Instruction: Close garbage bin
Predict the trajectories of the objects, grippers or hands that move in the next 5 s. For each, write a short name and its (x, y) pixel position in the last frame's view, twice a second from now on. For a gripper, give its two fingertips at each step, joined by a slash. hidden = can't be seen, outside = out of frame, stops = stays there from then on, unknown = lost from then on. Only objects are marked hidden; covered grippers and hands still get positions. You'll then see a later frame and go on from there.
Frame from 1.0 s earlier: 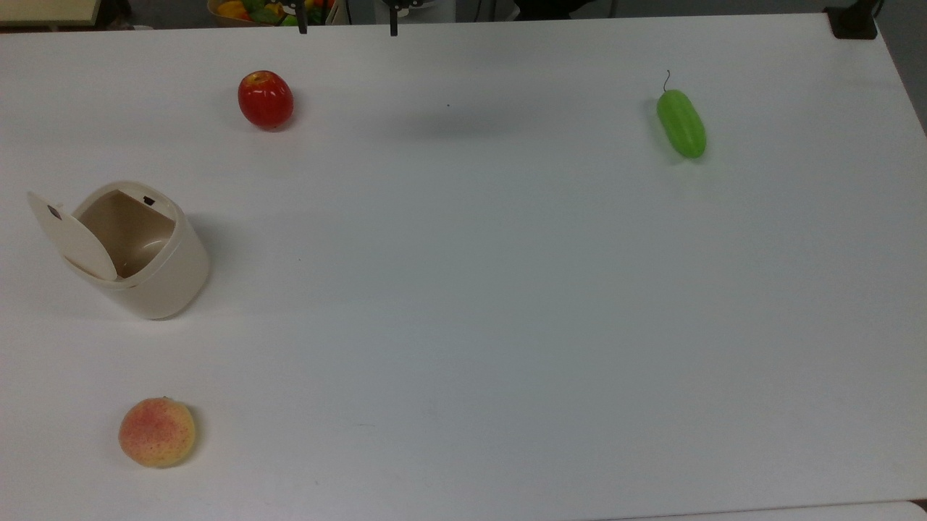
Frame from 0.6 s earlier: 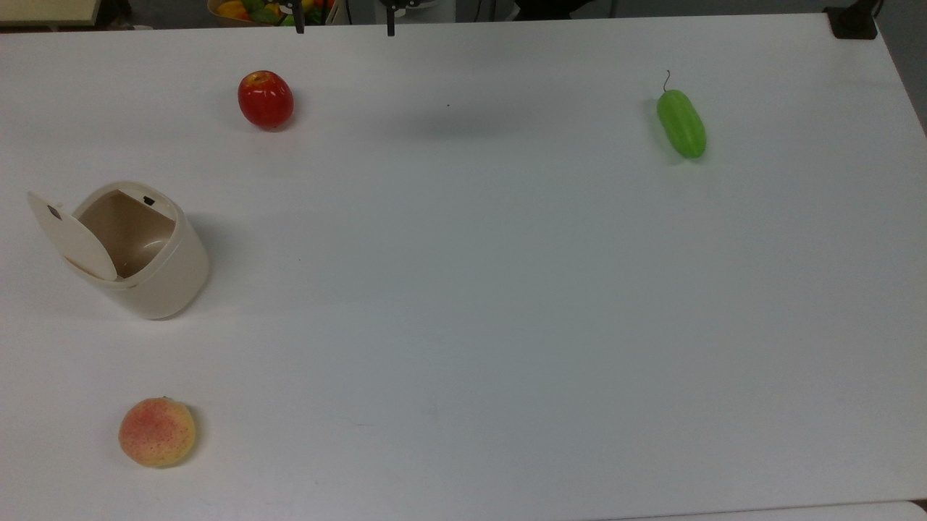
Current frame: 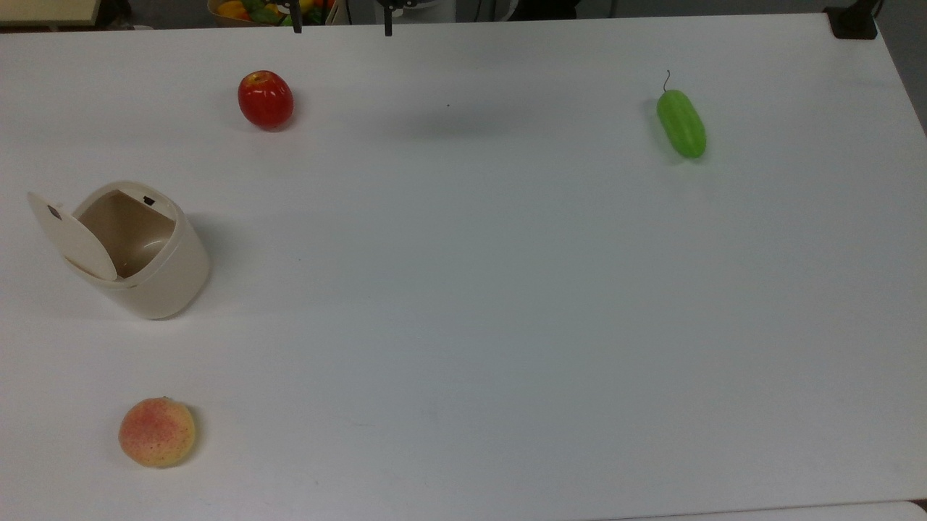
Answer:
white garbage bin lid: (72, 236) (72, 236) (72, 236) (72, 236) (72, 236) (72, 236) (72, 236) (73, 236) (76, 236) (87, 234) (100, 232)
gripper: (302, 29)/(383, 31) (313, 35)/(372, 36) (343, 39)/(344, 39) (339, 40)/(340, 40) (241, 79)/(241, 79) (108, 131)/(108, 131) (22, 155)/(23, 156) (10, 199)/(11, 200) (21, 219)/(22, 220) (39, 222)/(39, 223) (78, 211)/(78, 211)

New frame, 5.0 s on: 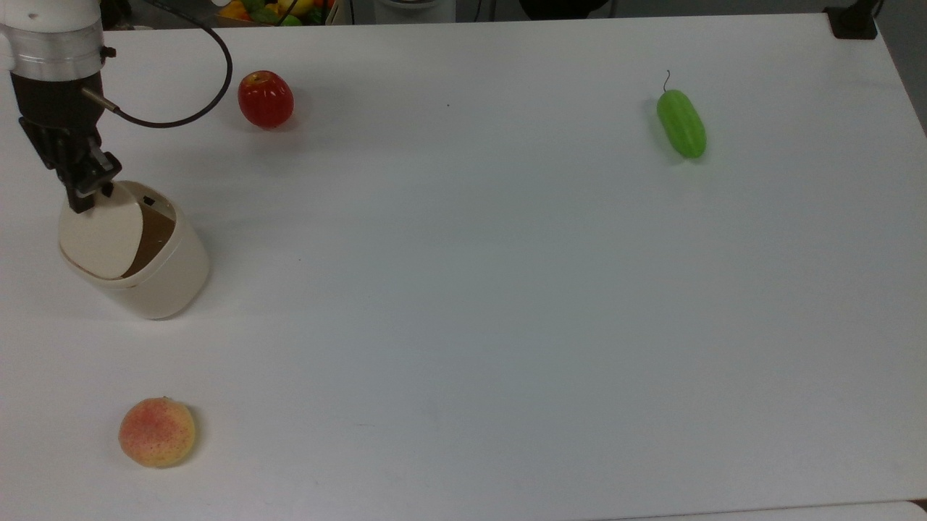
white garbage bin lid: (101, 232) (113, 230) (118, 230) stops
gripper: (81, 210)/(82, 210) (116, 203)/(116, 203) (140, 211)/(140, 211) (146, 214)/(146, 214) (146, 214)/(146, 214) (146, 214)/(146, 214) (145, 212)/(145, 212) (191, 176)/(192, 176) (337, 130)/(338, 130) (377, 58)/(378, 58) (351, 57)/(386, 57)

